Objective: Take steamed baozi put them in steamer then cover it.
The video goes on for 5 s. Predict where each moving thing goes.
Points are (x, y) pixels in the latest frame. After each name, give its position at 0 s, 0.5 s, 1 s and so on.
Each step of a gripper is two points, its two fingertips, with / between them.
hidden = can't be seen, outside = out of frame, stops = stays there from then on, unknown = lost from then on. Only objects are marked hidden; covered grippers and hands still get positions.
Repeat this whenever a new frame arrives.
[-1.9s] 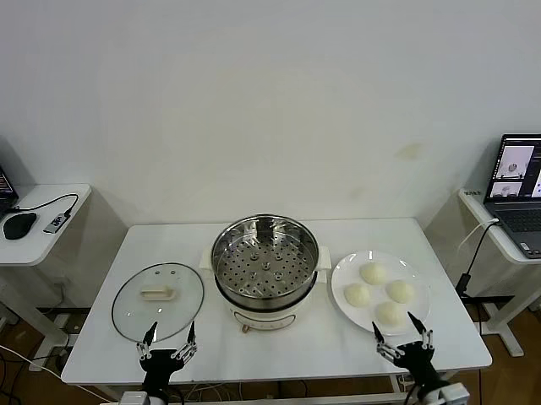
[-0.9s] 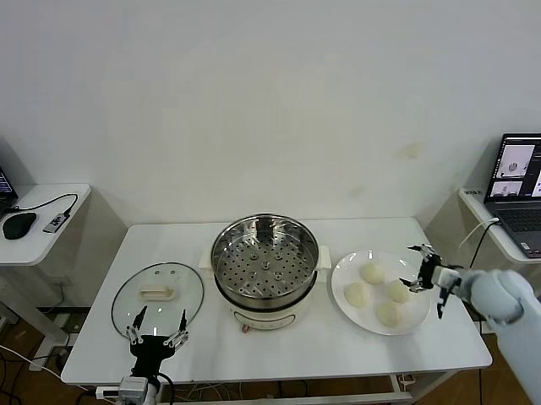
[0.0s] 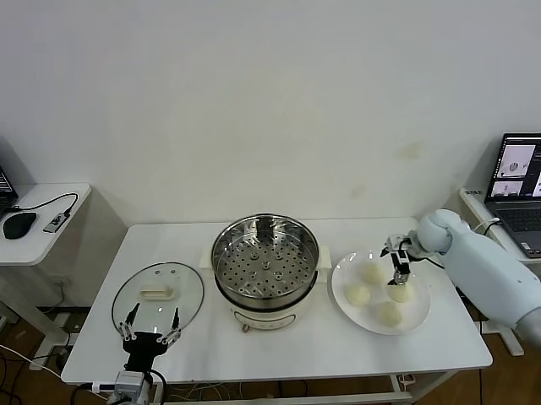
white baozi: (374, 273) (374, 273) (374, 273) (373, 271) (368, 245) (330, 210) (280, 219) (265, 235) (265, 241) stops
left gripper: (139, 303)/(178, 307) (136, 301)/(174, 306) (135, 300)/(174, 305) (137, 300)/(175, 305) (140, 300)/(178, 302) (142, 301)/(179, 300) (135, 299)/(174, 297) (132, 298)/(171, 296) (134, 296)/(172, 294) (133, 293)/(172, 291) (135, 290)/(173, 291)
right gripper: (387, 284)/(380, 256) (382, 285)/(375, 259) (378, 283)/(373, 263) (377, 280)/(373, 262) (373, 253)/(369, 235) (337, 217)/(330, 199) (291, 225)/(277, 208) (277, 239)/(259, 226) (277, 241)/(257, 234) (279, 235)/(252, 220) (321, 238)/(301, 212)

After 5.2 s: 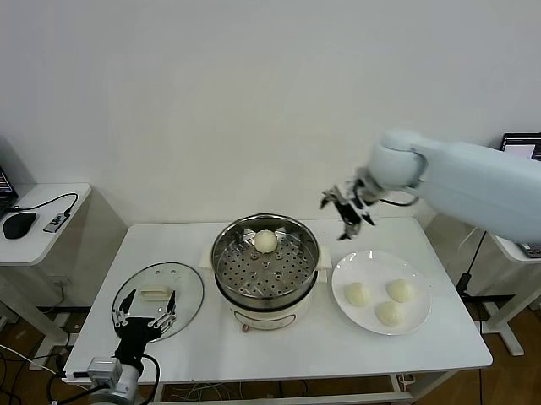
white baozi: (358, 294) (358, 294) (358, 294) (358, 294) (358, 293) (359, 282) (336, 244) (290, 223) (256, 245) (242, 259) (242, 263)
left gripper: (135, 289)/(174, 290) (130, 288)/(170, 289) (126, 290)/(166, 290) (125, 290)/(166, 290) (125, 290)/(165, 290) (125, 286)/(166, 287) stops
right gripper: (337, 240)/(320, 208) (374, 273)/(361, 241) (376, 294)/(365, 264) (366, 304)/(356, 276) (363, 305)/(355, 282) (364, 291)/(358, 273) (341, 254)/(335, 234) (296, 233)/(290, 211) (261, 255)/(253, 234) (247, 269)/(234, 248) (255, 268)/(240, 246)

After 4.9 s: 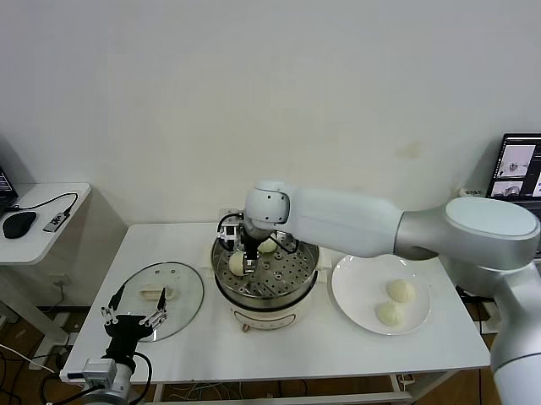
white baozi: (390, 314) (390, 314) (390, 314) (390, 314) (390, 314) (390, 314) (390, 312) (390, 290) (365, 241) (308, 232) (276, 263)
right gripper: (247, 273)/(231, 251) (288, 252)/(279, 225) (373, 275)/(358, 243) (395, 306)/(381, 274) (406, 325)/(392, 294) (397, 327)/(385, 299) (394, 324)/(386, 301) (392, 302)/(385, 280) (368, 253)/(362, 230) (314, 243)/(303, 220) (287, 272)/(267, 254)

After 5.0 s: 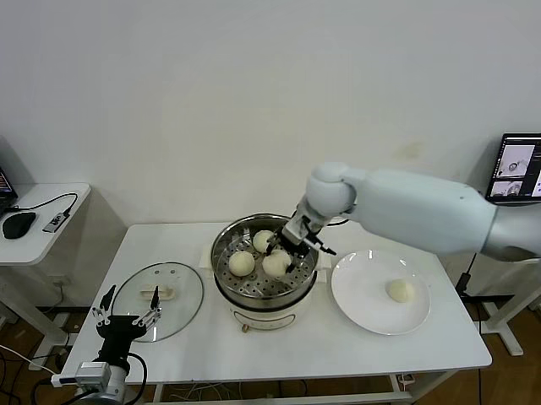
white baozi: (276, 263) (273, 281) stops
white baozi: (401, 291) (401, 291) (401, 291) (401, 291) (401, 291) (401, 291) (401, 290) (401, 290) (389, 280) (357, 256) (325, 232)
left gripper: (115, 284)/(157, 285) (117, 283)/(158, 284) (117, 283)/(158, 283) (119, 281)/(160, 283) (121, 280)/(163, 282) stops
right gripper: (287, 272)/(267, 254) (285, 287)/(262, 272) (288, 271)/(259, 251) (332, 277)/(311, 253) (376, 283)/(363, 255) (411, 289)/(404, 259) (409, 293)/(403, 266) (406, 297)/(401, 274) (392, 290)/(388, 269) (360, 267)/(358, 245) (328, 244)/(327, 221)

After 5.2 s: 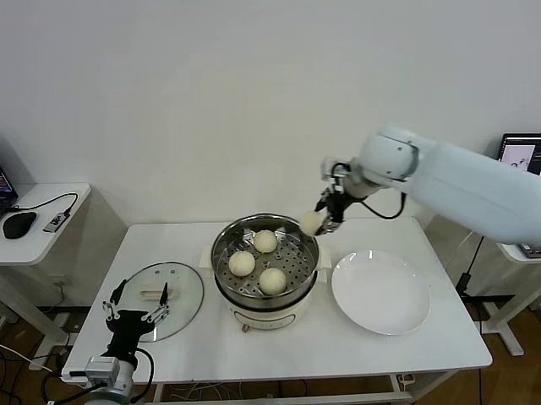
white baozi: (312, 223) (303, 237) (295, 251) (292, 257) stops
left gripper: (126, 279)/(167, 282) (125, 279)/(165, 281) (124, 279)/(164, 280) (124, 280)/(164, 281) (125, 281)/(165, 282) (125, 283)/(166, 285) (123, 286)/(157, 295) (122, 286)/(145, 304) (134, 279)/(149, 299) (146, 271)/(153, 294) (149, 268)/(152, 291)
right gripper: (315, 235)/(315, 211) (307, 248)/(304, 224) (299, 261)/(293, 238) (291, 262)/(289, 236) (284, 255)/(290, 224) (279, 246)/(295, 213) (329, 245)/(357, 221) (398, 252)/(437, 241) (431, 268)/(474, 261) (464, 283)/(512, 281) (472, 291)/(522, 291)

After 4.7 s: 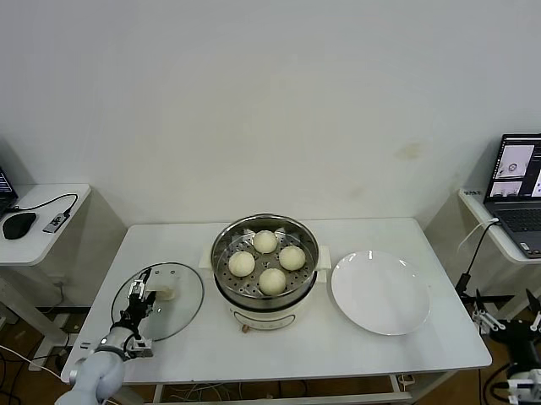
glass lid with cream handle: (158, 302) (154, 300) (149, 298) (145, 296) (158, 280) (171, 264) (215, 255) (251, 252) (262, 255) (265, 257) (265, 258)
left gripper: (150, 268)/(155, 292) (148, 267)/(150, 290) (147, 266)/(146, 288) (145, 265)/(141, 286) (155, 247)/(152, 268) (165, 229)/(163, 251) (208, 219)/(207, 240) (245, 215)/(245, 236) (256, 216)/(256, 238) (260, 218)/(259, 239) (260, 219)/(260, 240)
right gripper: (477, 289)/(527, 289) (469, 293)/(519, 293) (460, 296)/(511, 297) (452, 299)/(503, 301) (435, 299)/(485, 299) (418, 299)/(468, 297) (408, 303)/(452, 297) (403, 306)/(443, 298) (402, 309)/(441, 301) (400, 311)/(439, 303) (399, 312)/(437, 303)

